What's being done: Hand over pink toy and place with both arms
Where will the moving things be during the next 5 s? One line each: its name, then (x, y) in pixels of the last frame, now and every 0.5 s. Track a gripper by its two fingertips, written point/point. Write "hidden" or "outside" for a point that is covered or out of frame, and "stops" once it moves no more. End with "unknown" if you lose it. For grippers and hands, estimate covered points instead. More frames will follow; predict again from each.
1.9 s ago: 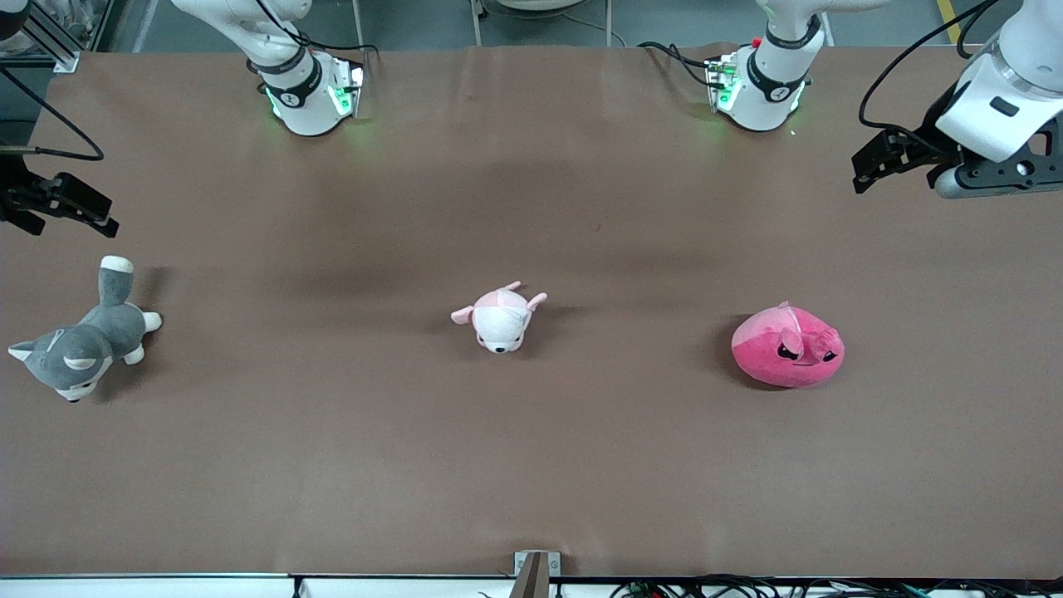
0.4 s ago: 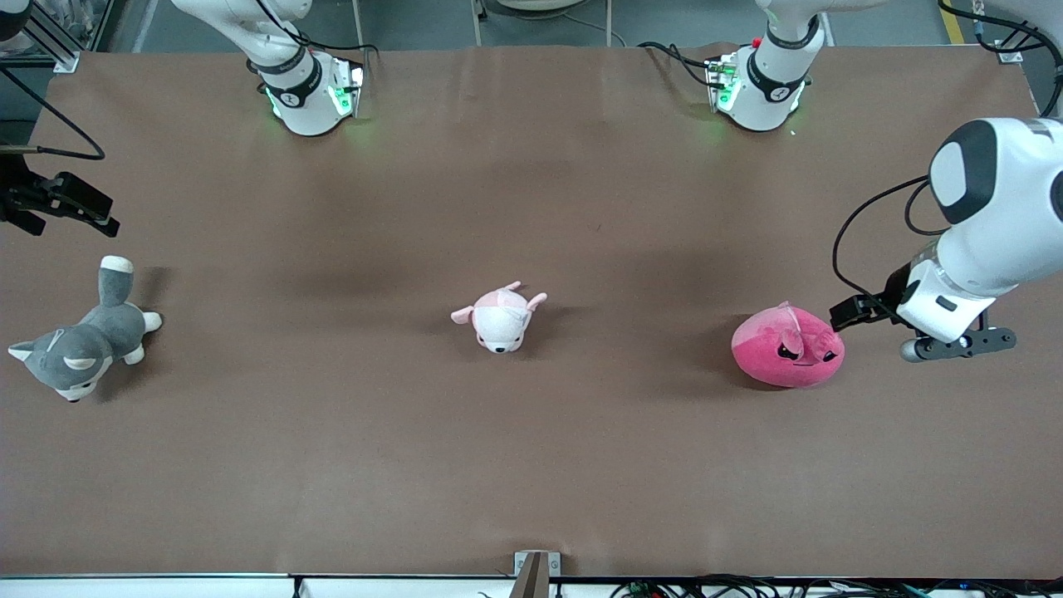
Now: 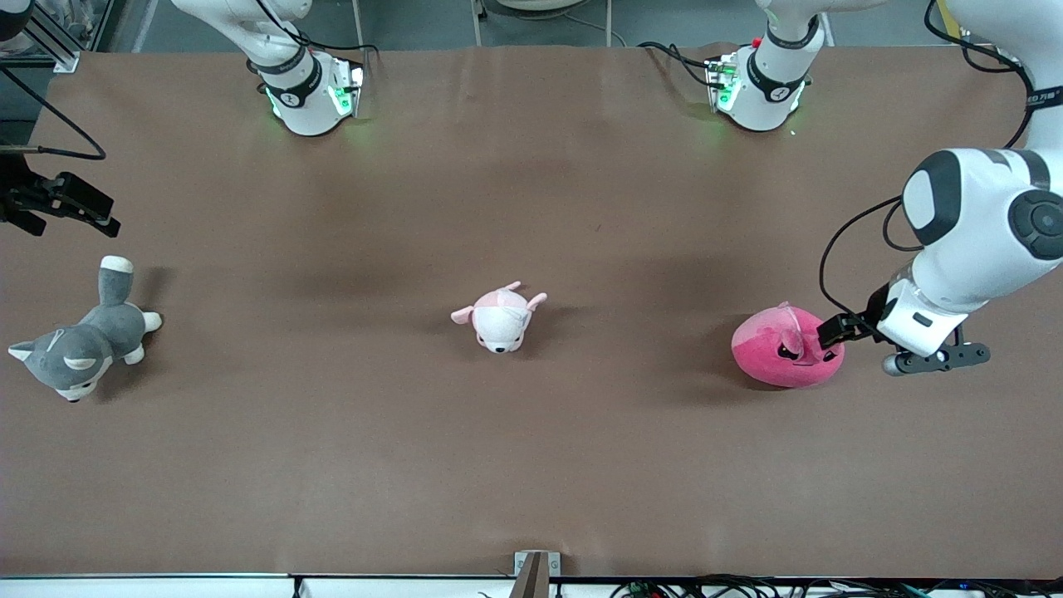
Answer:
round bright pink plush toy: (787, 346) (787, 346) (786, 345) (760, 332) (734, 319) (654, 282) (563, 240) (493, 228) (470, 224) stops
robot's left gripper: (825, 345)/(874, 338) (817, 348)/(849, 343) (824, 348)/(829, 347) (822, 336)/(827, 335) (766, 300)/(771, 300) (676, 257)/(681, 257) (573, 210)/(578, 208) (503, 197)/(508, 196) (472, 196)/(477, 194) stops
robot's right gripper: (45, 230)/(114, 231) (46, 230)/(115, 231) (44, 230)/(113, 232) (33, 231)/(103, 233) (36, 229)/(106, 231) (111, 230)/(155, 225) (224, 233)/(255, 219) (317, 227)/(345, 208) (375, 221)/(407, 203) (401, 220)/(434, 201) (411, 218)/(445, 200)

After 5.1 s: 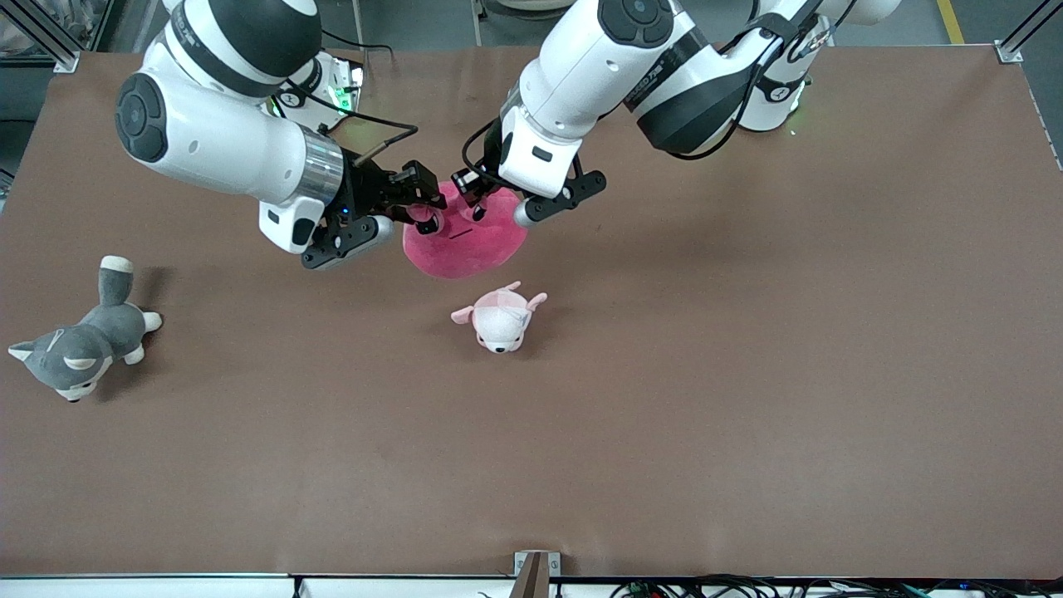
round bright pink plush toy: (465, 229) (468, 228) (459, 236) (387, 267) (315, 298) (294, 316) (284, 329) (288, 331) stops
robot's left gripper: (468, 201)/(473, 199) (469, 202)/(473, 200) (466, 211)/(486, 202) (544, 264)/(597, 243) (693, 308)/(752, 290) (816, 257)/(885, 245) (854, 229)/(927, 219) (867, 204)/(939, 198) (862, 190)/(933, 185) (861, 197)/(931, 192) (864, 203)/(935, 198)
robot's right gripper: (414, 217)/(445, 201) (433, 208)/(439, 205) (436, 206)/(442, 203) (375, 232)/(381, 229) (272, 277)/(277, 276) (244, 308)/(249, 307) (250, 316)/(253, 315) (254, 317)/(258, 316) (262, 318)/(265, 318) (236, 334)/(250, 329) (127, 317)/(171, 312)

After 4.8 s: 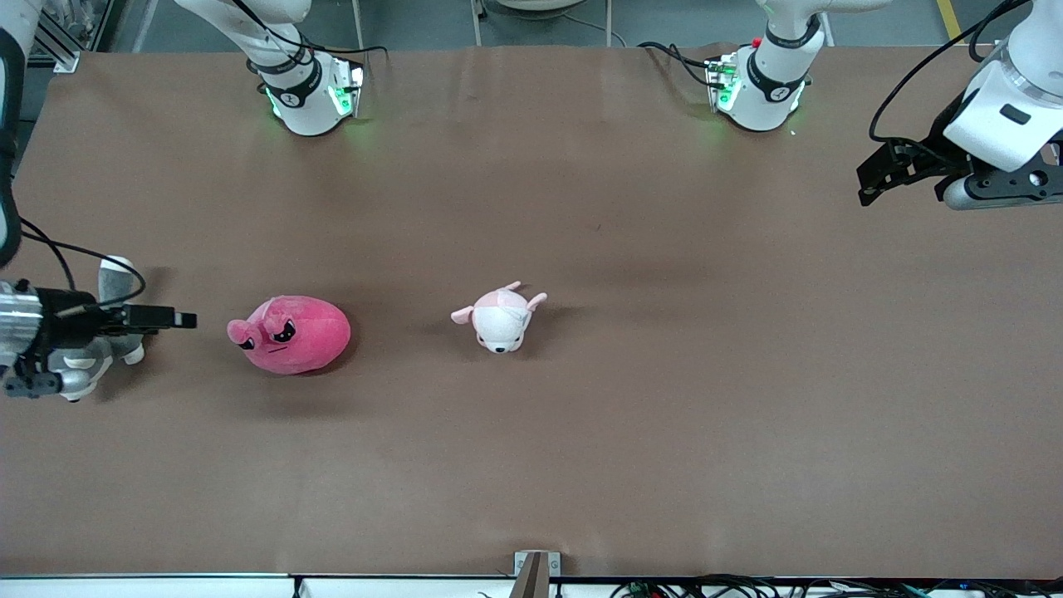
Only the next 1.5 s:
robot's right gripper: (159, 327)/(194, 321) (74, 298)/(137, 297) (1, 261)/(77, 263) (28, 242)/(100, 244)

